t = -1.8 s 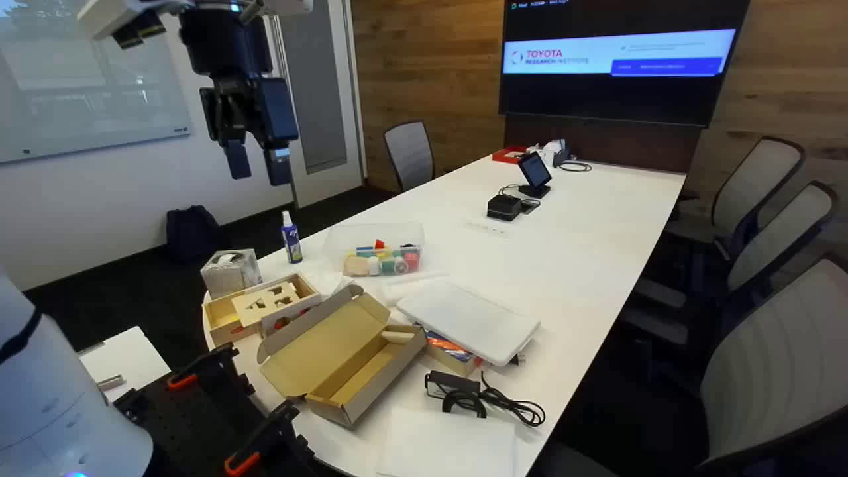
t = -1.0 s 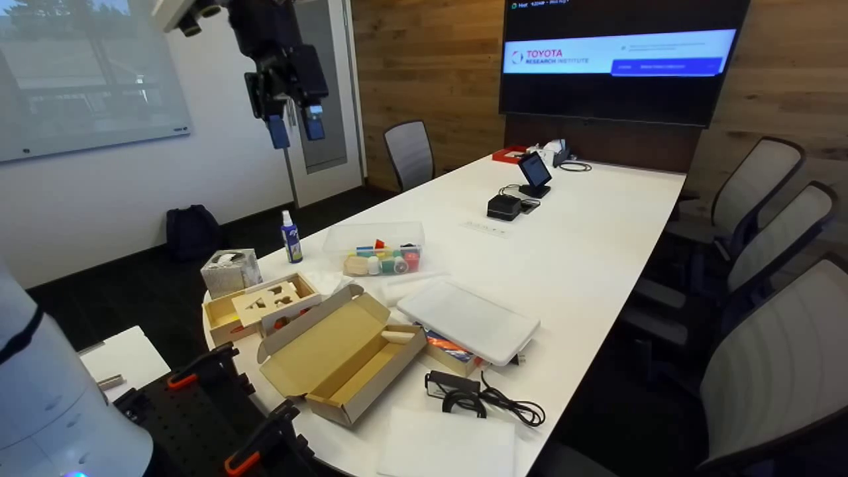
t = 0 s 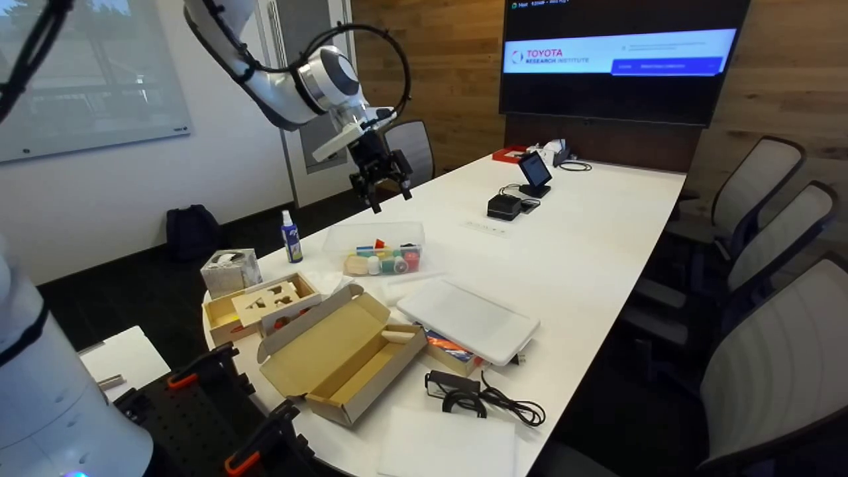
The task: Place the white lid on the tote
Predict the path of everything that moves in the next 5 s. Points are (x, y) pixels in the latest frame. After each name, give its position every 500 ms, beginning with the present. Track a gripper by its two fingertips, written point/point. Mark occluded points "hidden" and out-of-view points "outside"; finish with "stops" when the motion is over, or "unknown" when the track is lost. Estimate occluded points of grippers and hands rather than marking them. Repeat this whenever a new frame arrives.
white plastic lid: (468, 321) (468, 321) (468, 321) (468, 321) (468, 321) (472, 321) (477, 314) (463, 284) (443, 248) (422, 226) (401, 213)
gripper: (407, 200)/(379, 212) (418, 243)/(393, 252) (416, 275)/(393, 280) (429, 279)/(407, 284) (429, 293)/(408, 299) (427, 297)/(414, 301) (429, 283)/(423, 285) (442, 233)/(439, 235) (419, 200)/(418, 201) (391, 187)/(390, 188) (374, 183)/(373, 184)

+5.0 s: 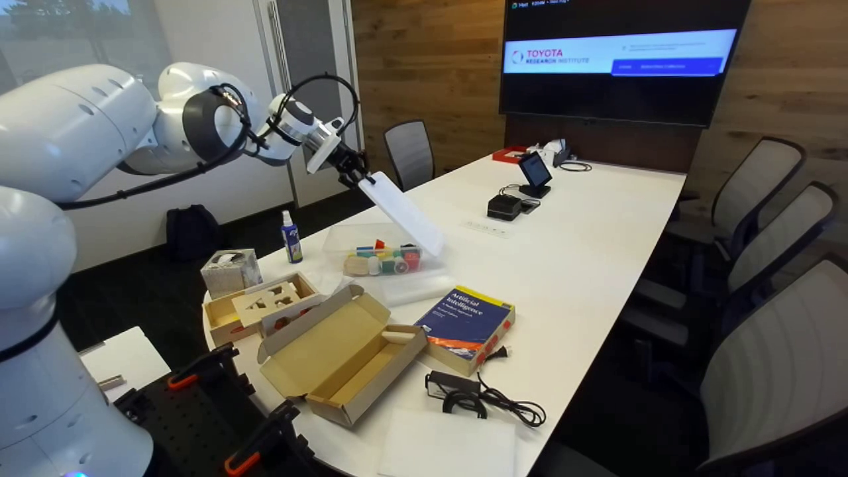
white plastic lid: (401, 213) (390, 210) (380, 211) (380, 211) (386, 213) (382, 215) (380, 219) (378, 223) (373, 227) (366, 227) (362, 232)
clear plastic tote with toys: (375, 250) (375, 250) (371, 250) (370, 250) (368, 250) (365, 250) (362, 250) (359, 250) (354, 251) (349, 253) (345, 254)
gripper: (374, 183)/(373, 184) (362, 181)/(360, 182) (352, 180)/(351, 181) (351, 181)/(349, 182) (355, 184)/(354, 185) (351, 186)/(350, 187) (344, 190)/(343, 190) (341, 199)/(340, 200) (333, 209)/(332, 210) (327, 211)/(325, 211) (319, 218)/(308, 218)

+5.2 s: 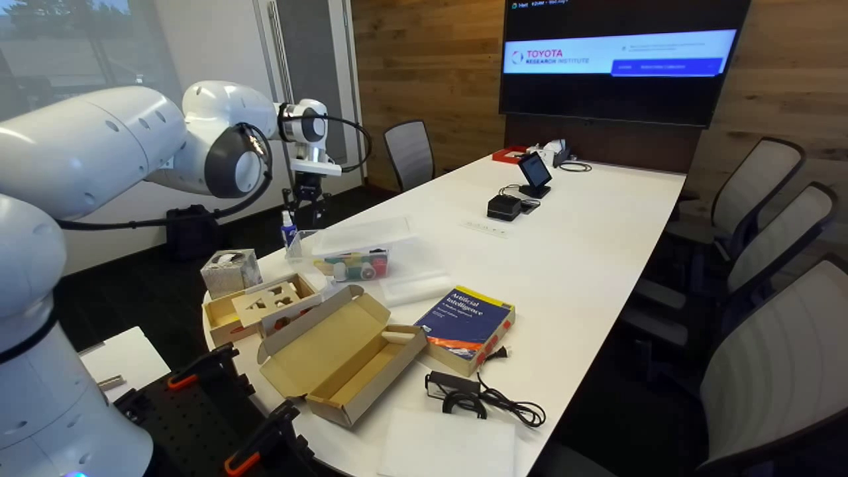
gripper: (314, 225)/(296, 224) (312, 232)/(282, 226) (326, 233)/(297, 228) (333, 240)/(306, 238) (328, 243)/(302, 241) (326, 246)/(300, 244) (321, 248)/(296, 246) (316, 248)/(291, 246) stops

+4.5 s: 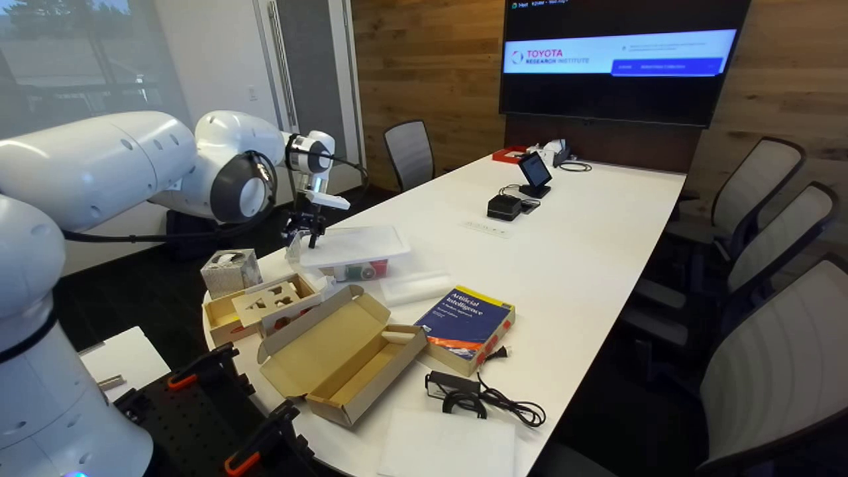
gripper: (310, 247)/(287, 246) (311, 244)/(289, 244) (311, 243)/(289, 244) (311, 243)/(289, 244) (310, 243)/(288, 244) (311, 245)/(291, 247) (312, 243)/(296, 247) (312, 240)/(299, 246) (311, 237)/(302, 245) stops

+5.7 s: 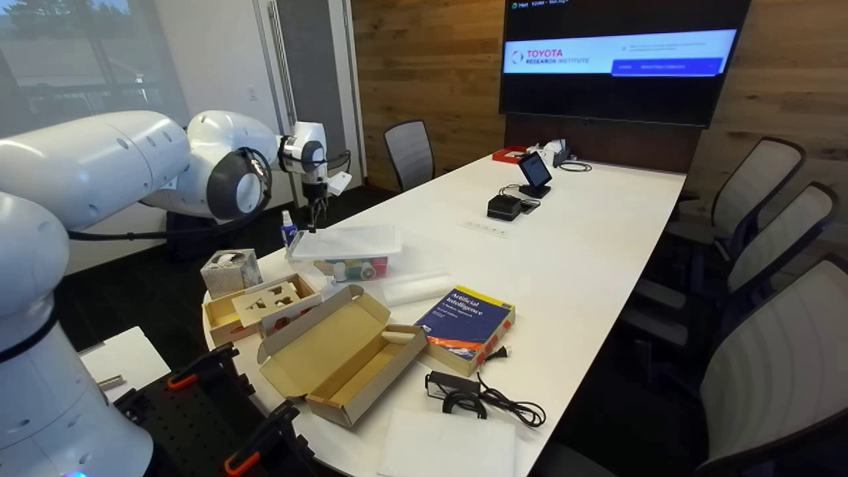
gripper: (322, 220)/(314, 231) (362, 226)/(347, 238) (392, 228)/(372, 239) (402, 219)/(377, 229) (415, 246)/(387, 252) (424, 258)/(396, 265) (428, 250)/(403, 260) (422, 245)/(400, 256) (415, 243)/(395, 255) (403, 244)/(377, 250) (374, 244)/(346, 245)

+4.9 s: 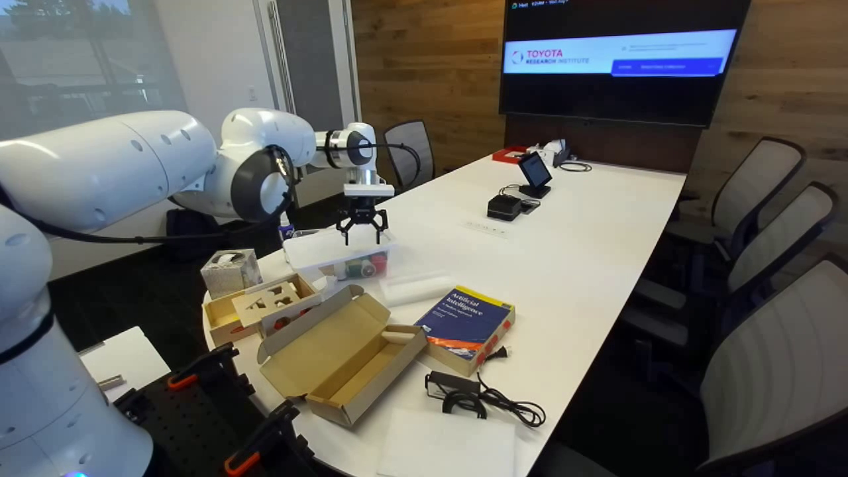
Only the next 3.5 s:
gripper: (377, 243)/(349, 245) (365, 249)/(336, 249) (350, 254)/(321, 252) (342, 251)/(313, 250) (338, 243)/(310, 242) (323, 233)/(295, 233) (310, 249)/(283, 253) (311, 248)/(285, 254)

